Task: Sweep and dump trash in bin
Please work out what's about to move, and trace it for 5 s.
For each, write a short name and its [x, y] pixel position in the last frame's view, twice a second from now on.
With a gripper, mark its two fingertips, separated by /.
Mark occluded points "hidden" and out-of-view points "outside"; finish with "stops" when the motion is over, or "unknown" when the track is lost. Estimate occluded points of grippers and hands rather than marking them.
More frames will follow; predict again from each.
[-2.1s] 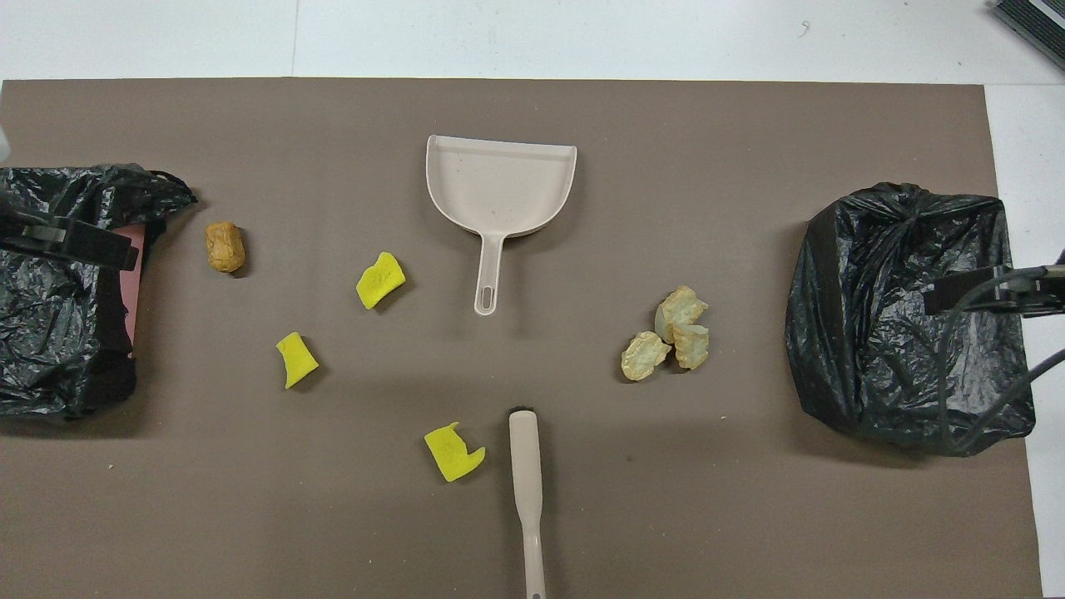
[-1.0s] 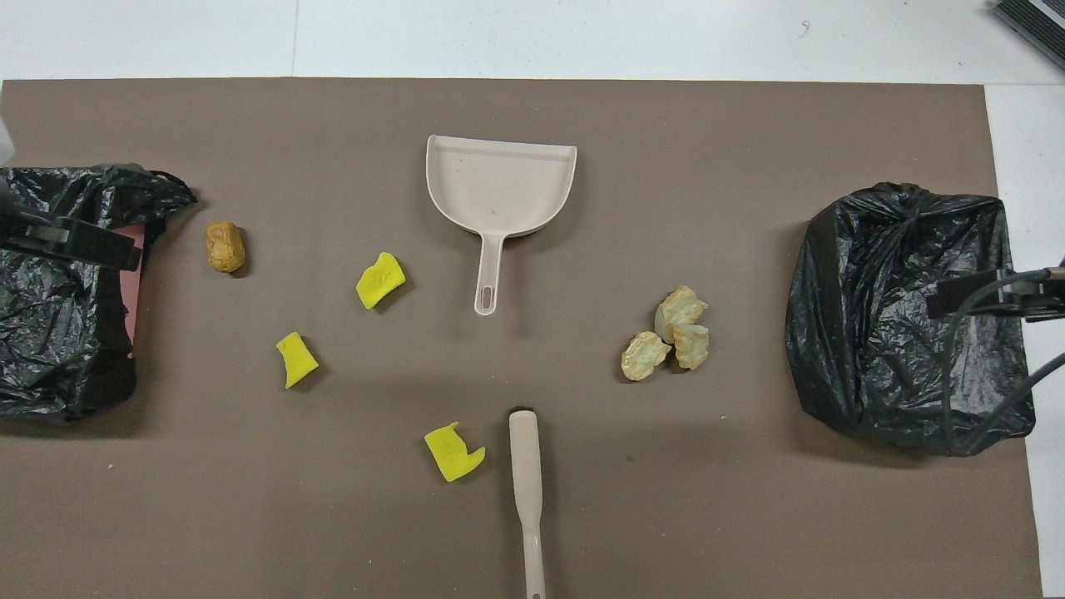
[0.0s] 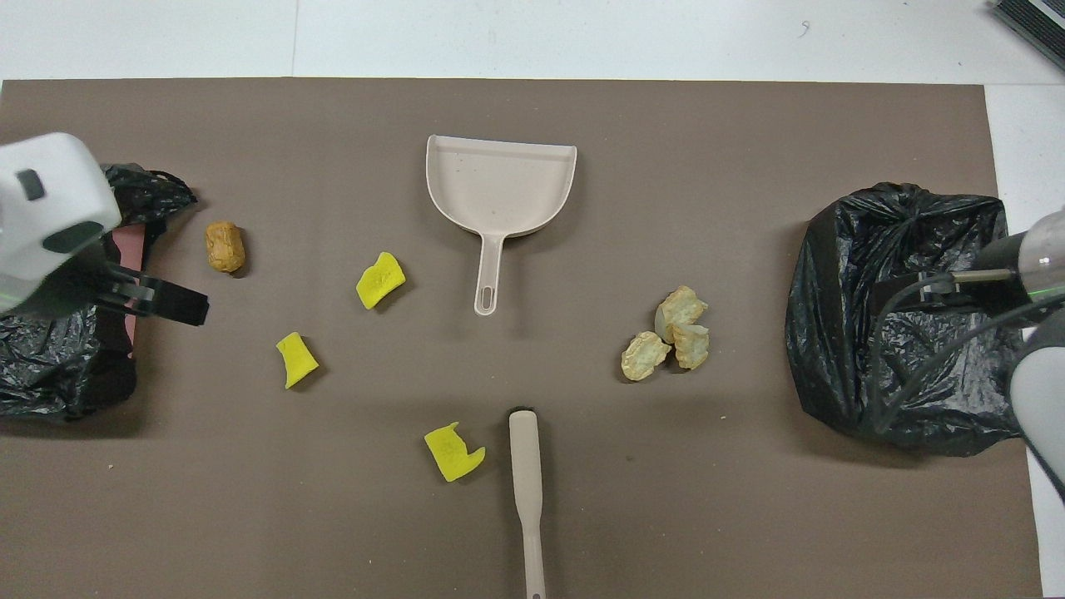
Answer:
beige hand brush: [527, 499] [527, 499] [527, 499] [527, 499] [525, 497] [518, 490] [436, 427] [275, 322] [190, 288] [163, 284] [166, 289]
robot's left gripper: [209, 317]/[122, 297] [439, 453]/[357, 442] [550, 562]/[472, 558] outside [570, 577]/[517, 579] [533, 551]/[516, 553] [451, 487]/[430, 489] [285, 377]/[264, 379] [205, 341]/[184, 345] [177, 334]/[156, 338] [185, 339]/[164, 342]
robot's right gripper: [954, 302]/[872, 303] [853, 283]/[781, 290] [780, 280]/[714, 289] [755, 277]/[689, 285] [727, 274]/[664, 282] [723, 274]/[660, 282] [704, 264]/[638, 265] [611, 267]/[546, 261] [535, 262]/[474, 260] [526, 267]/[468, 268] [510, 261]/[490, 261]

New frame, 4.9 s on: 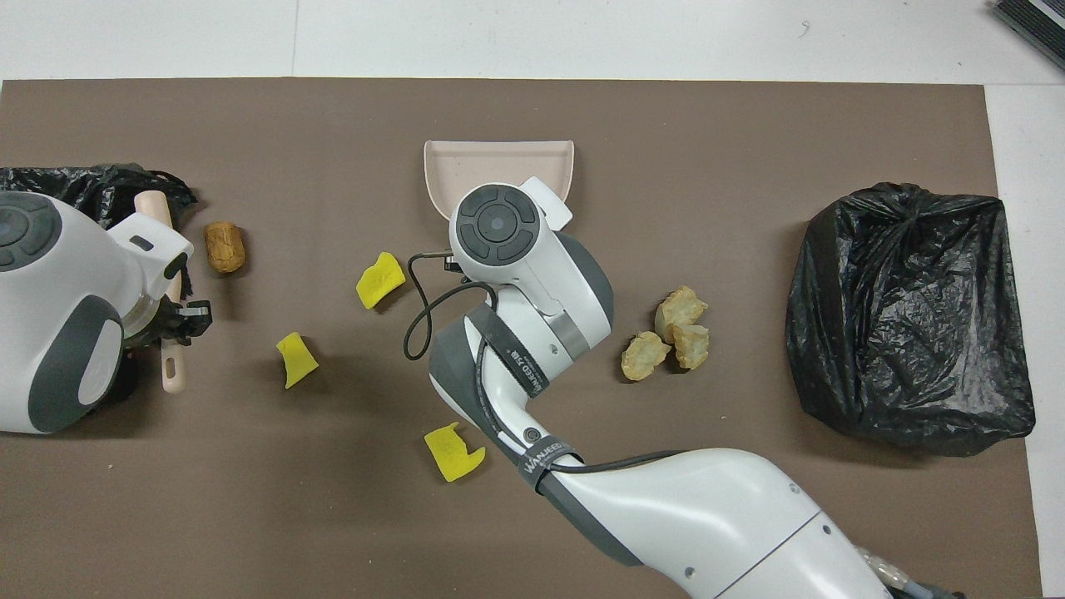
beige dustpan: [499, 203] [518, 173] [557, 226] [544, 305] [521, 321] [507, 320] stops
beige hand brush: [163, 286] [179, 300] [245, 310] [288, 325] [257, 367] [259, 419] [293, 387] [328, 322] [369, 320] [430, 349] [424, 335]
brown nugget: [225, 246] [227, 246] [283, 249] [346, 255] [363, 256] [363, 256] [363, 256] [371, 252] [410, 234] [431, 231] [431, 231]
yellow sponge piece: [381, 280] [381, 280] [381, 280] [383, 280] [388, 283] [388, 283] [389, 283] [394, 284] [416, 301] [491, 348] [501, 357]
small yellow sponge piece: [296, 359] [296, 359] [296, 359] [296, 359] [296, 359] [298, 357] [309, 330] [341, 269] [399, 267] [469, 301] [480, 308]
robot's left gripper: [182, 337]/[161, 340] [191, 347]/[171, 349] [257, 358]/[239, 359] [297, 361]/[279, 360] [258, 419]/[238, 420] [290, 465]/[272, 473] [328, 424]/[312, 432] [360, 359]/[343, 366] [373, 366]/[356, 365] [435, 405]/[419, 401] [429, 392]/[410, 388]
robot's right gripper: [510, 267]/[486, 266] [545, 241]/[524, 245] [629, 289]/[610, 303] [633, 317]/[627, 338] [605, 321]/[602, 342] [592, 318]/[589, 338] [593, 318]/[590, 338] [596, 328]/[590, 347] stops

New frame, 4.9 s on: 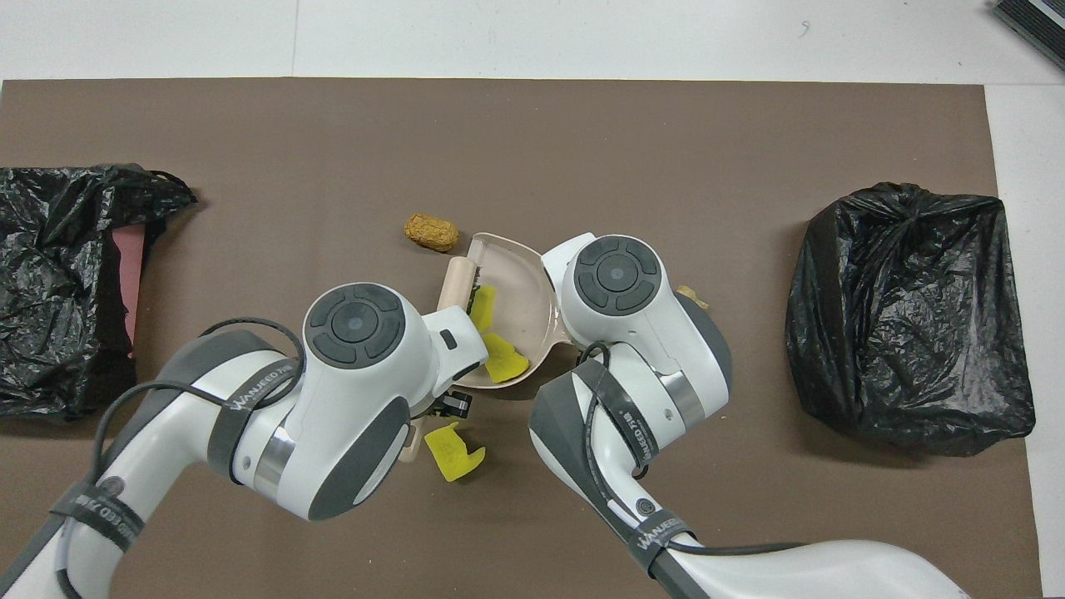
beige dustpan: [511, 316] [509, 314] [508, 313] [508, 313] [508, 313] [508, 313] [542, 304] [579, 342] [574, 375] [567, 397] [564, 399]
beige hand brush: [438, 353] [379, 274] [332, 214] [363, 230] [424, 288] [410, 294] [376, 352] [385, 429] [404, 462] [431, 476] [479, 458]
brown nugget: [431, 231] [431, 231] [431, 231] [431, 231] [484, 274] [492, 282] [518, 275] [546, 316] [541, 349] [534, 371] [531, 374]
yellow sponge piece: [503, 358] [495, 356] [491, 354] [491, 354] [491, 354] [491, 354] [530, 348] [579, 387] [577, 417] [572, 437] [571, 439]
small yellow sponge piece: [481, 308] [475, 308] [471, 308] [471, 308] [474, 316] [482, 322] [518, 317] [560, 356] [558, 388] [554, 410] [553, 411]
notched yellow sponge piece: [453, 453] [453, 453] [453, 453] [453, 453] [453, 453] [453, 453] [453, 453] [453, 453] [453, 453] [464, 448] [483, 439]
robot's left gripper: [433, 406]/[415, 402] [364, 323]/[346, 317] [302, 262]/[288, 252] [337, 279]/[325, 268] [387, 336]/[376, 324] [393, 345]/[377, 337] [377, 407]/[357, 406] [402, 482]/[383, 485] [420, 519]/[402, 526] [462, 517]/[445, 525] [510, 508]/[493, 514]
robot's right gripper: [595, 329]/[589, 349] [595, 330]/[588, 349] [589, 334]/[581, 353] [589, 335]/[581, 354] [589, 335]/[581, 354] [589, 335]/[581, 354] [625, 314]/[620, 335] [673, 324]/[674, 346] [670, 360]/[674, 381] [650, 374]/[653, 395] [653, 374]/[656, 395]

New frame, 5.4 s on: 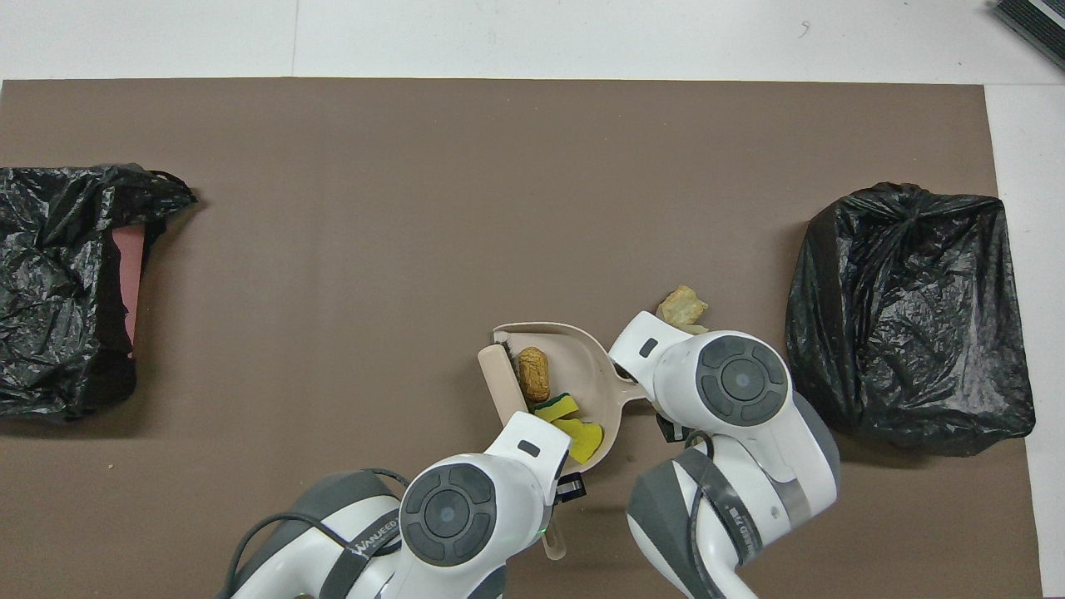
beige dustpan: [564, 399] [564, 399] [572, 386] [616, 346] [737, 310] [926, 303] [1035, 313] [1036, 321] [1045, 336] [1046, 343] [1047, 326]
beige hand brush: [521, 448] [508, 392] [450, 430] [457, 497] [477, 520] [479, 512] [491, 498] stops
brown nugget: [532, 374] [533, 371] [540, 358] [584, 316] [703, 274] [892, 266] [995, 275] [967, 294] [929, 319] [923, 329] [922, 328]
yellow sponge piece: [576, 438] [579, 436] [578, 425] [616, 390] [728, 358] [909, 354] [1023, 363] [1018, 372] [1000, 391] [965, 406] [964, 399]
small yellow sponge piece: [556, 408] [562, 401] [567, 390] [609, 354] [723, 321] [907, 314] [1016, 323] [1001, 332] [954, 356] [948, 369] [949, 367]
notched yellow sponge piece: hidden hidden [521, 411] [557, 369] [666, 327] [847, 317] [945, 330] [918, 346] [899, 341] [894, 350] [894, 353]
robot's left gripper: [552, 493]/[535, 498] [547, 441]/[529, 448] [473, 479]/[454, 484] [477, 561]/[458, 563] [494, 583]/[476, 585] [496, 567]/[476, 571] [513, 489]/[449, 498] [448, 359]/[376, 354] [317, 252]/[237, 236] [181, 229]/[87, 214] [139, 241]/[45, 219]
robot's right gripper: [653, 374]/[657, 395] [653, 374]/[657, 395] [662, 370]/[664, 391] [708, 340]/[707, 362] [841, 320]/[837, 344] [1062, 334]/[1055, 359] outside outside outside outside outside

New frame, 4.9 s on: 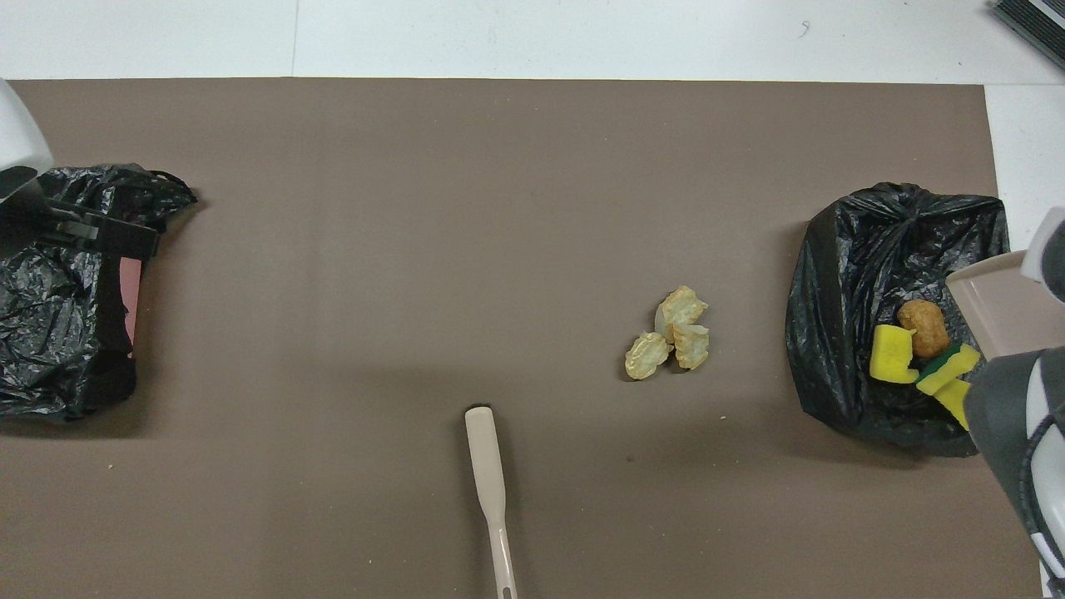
beige dustpan: [1048, 333] [1035, 303] [875, 274] [707, 243] [583, 216] [506, 209] [479, 212] stops
robot's left gripper: [146, 242]/[52, 220] [119, 237]/[24, 217] [117, 237]/[22, 217] [117, 237]/[22, 217] [118, 237]/[23, 217] [116, 238]/[21, 218] [117, 242]/[22, 221] [116, 242]/[21, 222] [127, 243]/[32, 221] [223, 228]/[135, 202] [411, 215]/[337, 203]
robot's right gripper: outside outside [992, 305]/[980, 332] [764, 323]/[741, 336] [610, 297]/[587, 301] [505, 280]/[484, 282] [496, 279]/[472, 280] [521, 289]/[457, 293] [538, 400]/[467, 409] [535, 529]/[469, 545] [541, 545]/[478, 560]

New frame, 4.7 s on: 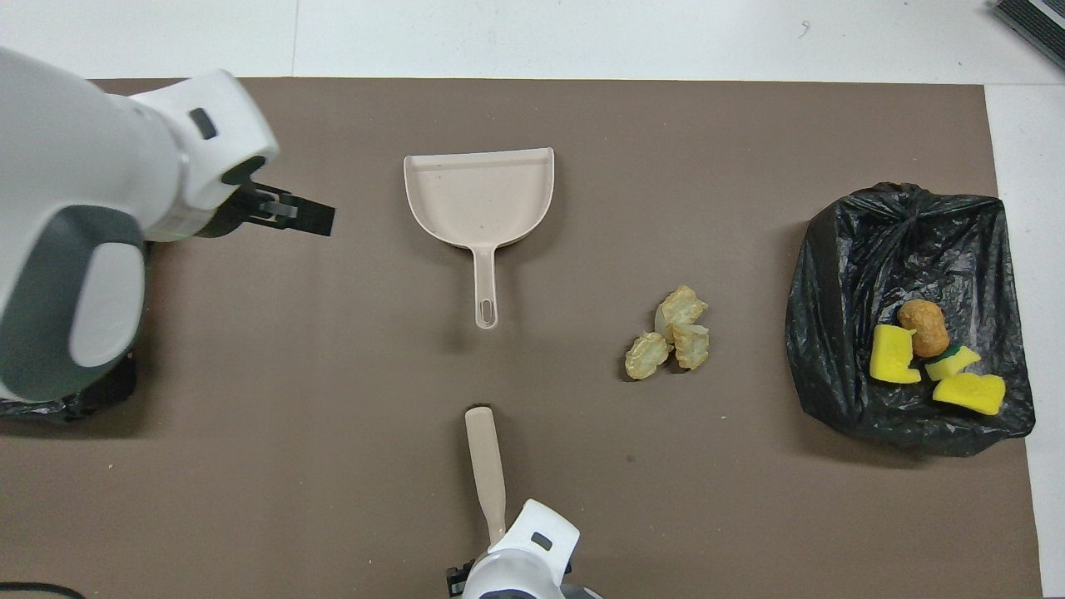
beige dustpan: [481, 213] [481, 213] [481, 213] [480, 213] [479, 205] [456, 203] [447, 217] [435, 245] [453, 305] [475, 347] [457, 359]
beige hand brush: [491, 498] [491, 498] [497, 497] [559, 477] [687, 422] [767, 375] [755, 360] [711, 366] [661, 377] [613, 391] [545, 381]
pale crumpled lump: [679, 311] [679, 311] [679, 311] [679, 311] [679, 311] [679, 311] [679, 311] [663, 314] [618, 324] [568, 336] [490, 336]
pale crumpled lump: [647, 354] [647, 354] [647, 354] [647, 354] [647, 354] [647, 354] [647, 354] [633, 358] [590, 375] [547, 391] [482, 392]
pale crumpled lump: [691, 344] [691, 344] [691, 344] [691, 344] [691, 344] [691, 344] [691, 344] [674, 350] [628, 359] [578, 370] [506, 380]
robot's left gripper: [325, 217]/[244, 198] [466, 218]/[397, 209] [504, 251]/[443, 242] [508, 273]/[460, 267] [481, 264]/[461, 262] [435, 265]/[415, 257] [401, 270]/[385, 256] [365, 272]/[358, 252] [372, 323]/[370, 302] [397, 357]/[398, 335] [374, 379]/[374, 358]
robot's right gripper: [541, 549]/[478, 565] [540, 544]/[478, 559] [516, 546]/[499, 550] [563, 529]/[545, 533] [706, 467]/[687, 469] [796, 419]/[776, 421] [775, 404]/[756, 406] [727, 408]/[710, 409] [675, 421]/[658, 422] [627, 437]/[610, 438] [552, 425]/[535, 426]

